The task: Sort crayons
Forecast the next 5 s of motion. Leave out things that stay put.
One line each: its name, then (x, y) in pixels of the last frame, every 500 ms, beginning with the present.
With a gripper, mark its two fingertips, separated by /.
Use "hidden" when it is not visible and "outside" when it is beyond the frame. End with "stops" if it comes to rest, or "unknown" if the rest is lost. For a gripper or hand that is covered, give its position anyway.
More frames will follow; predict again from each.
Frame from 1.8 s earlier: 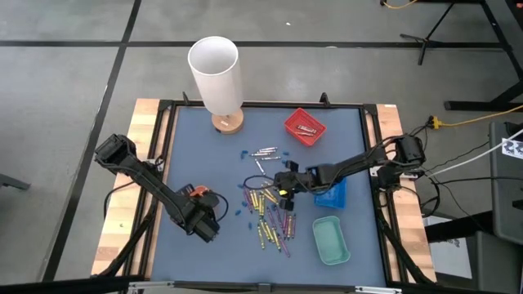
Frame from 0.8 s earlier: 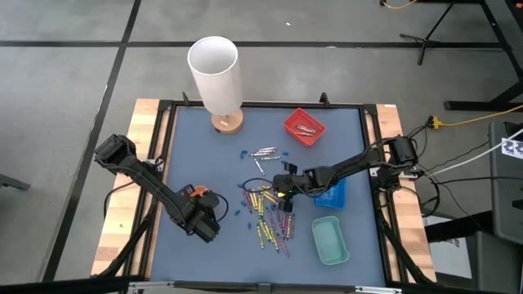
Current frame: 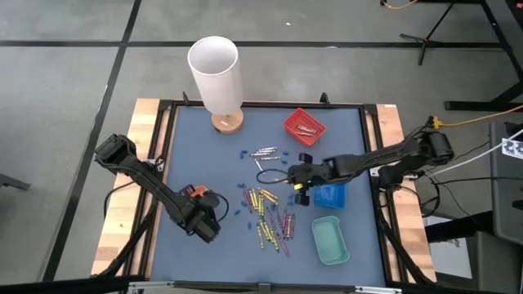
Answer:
golden yellow crayon: (293, 185) (316, 189) (325, 189) stops
robot's right gripper: (288, 182)/(288, 180) (321, 190)/(321, 189) (330, 190)/(330, 189) (332, 186)/(332, 184) (332, 189)/(331, 180) (329, 190)/(328, 180) (314, 188)/(312, 176) (286, 194)/(282, 184) (267, 203)/(262, 194) stops

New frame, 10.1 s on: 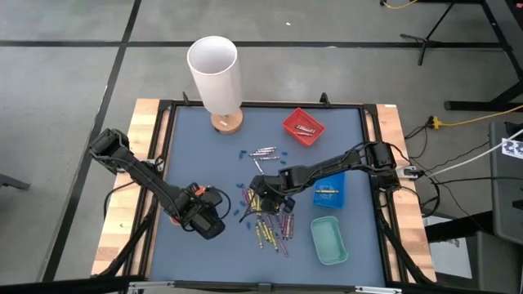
yellow-green crayon: (262, 206) (262, 206) (262, 206) (262, 206) hidden hidden hidden (302, 228) hidden hidden hidden
robot's left gripper: (212, 207)/(216, 213) (212, 207)/(216, 213) (212, 207)/(216, 213) (213, 207)/(217, 214) (213, 207)/(217, 214) (214, 208)/(218, 215) (218, 206)/(222, 213) (223, 206)/(227, 213) stops
robot's right gripper: (265, 202)/(261, 199) (268, 204)/(263, 201) (265, 201)/(261, 198) (268, 204)/(264, 200) (267, 203)/(264, 201) (266, 200)/(266, 199) (277, 196)/(277, 196) (293, 205)/(293, 205) (316, 224)/(316, 223) (330, 228)/(329, 227) (333, 229)/(330, 222)

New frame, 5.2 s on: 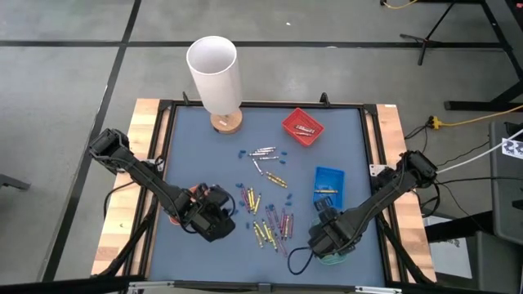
robot's left gripper: (227, 204)/(231, 210) (241, 191)/(245, 198) (255, 178)/(257, 185) (256, 171)/(257, 179) (256, 173)/(257, 180) (256, 173)/(257, 181) (255, 173)/(256, 181) (255, 173)/(256, 181) (255, 175)/(256, 183) (254, 183)/(254, 191) (253, 190)/(253, 198)
robot's right gripper: (331, 227)/(327, 218) (331, 209)/(328, 201) (302, 182)/(302, 174) (280, 165)/(282, 158) (274, 173)/(276, 166) (272, 177)/(273, 170) (272, 178)/(273, 173) (272, 176)/(272, 175) (276, 172)/(276, 172) (295, 176)/(294, 175) (319, 188)/(319, 187)

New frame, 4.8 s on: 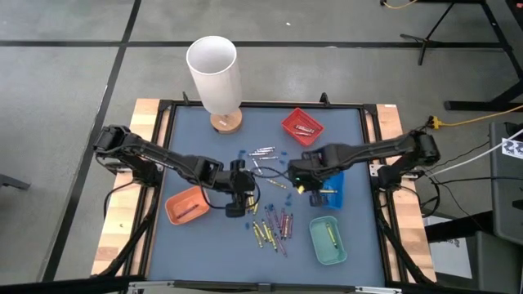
robot's left gripper: (253, 188)/(253, 196) (253, 190)/(253, 198) (259, 191)/(258, 199) (272, 204)/(271, 212) (273, 209)/(272, 216) (271, 213)/(269, 220) (266, 213)/(265, 218) (265, 215)/(265, 216) (266, 214)/(265, 214) (258, 214)/(258, 214) (228, 216)/(227, 217)
robot's right gripper: (308, 186)/(308, 184) (326, 188)/(326, 187) (329, 189)/(328, 187) (329, 192)/(328, 184) (325, 192)/(324, 185) stops

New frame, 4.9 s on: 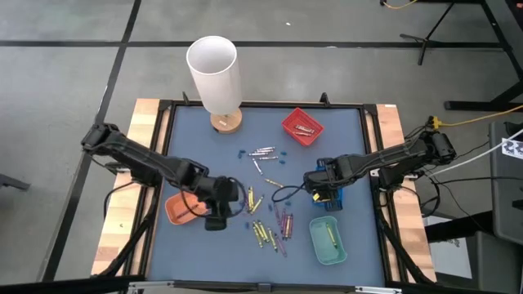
robot's left gripper: (232, 215)/(232, 216) (200, 208)/(200, 208) (185, 204)/(186, 205) (186, 200)/(189, 205) (193, 199)/(196, 206) (195, 197)/(199, 203) (208, 196)/(212, 202) (225, 191)/(229, 196) (249, 191)/(252, 198) (262, 189)/(266, 195) (265, 190)/(268, 196)
robot's right gripper: (323, 193)/(322, 185) (317, 194)/(317, 186) (294, 200)/(293, 193) (280, 203)/(278, 195) (275, 187)/(275, 180) (276, 187)/(277, 181) (277, 188)/(277, 186) (283, 185)/(283, 184) (314, 179)/(314, 177) (327, 180)/(327, 177) (327, 182)/(327, 175)

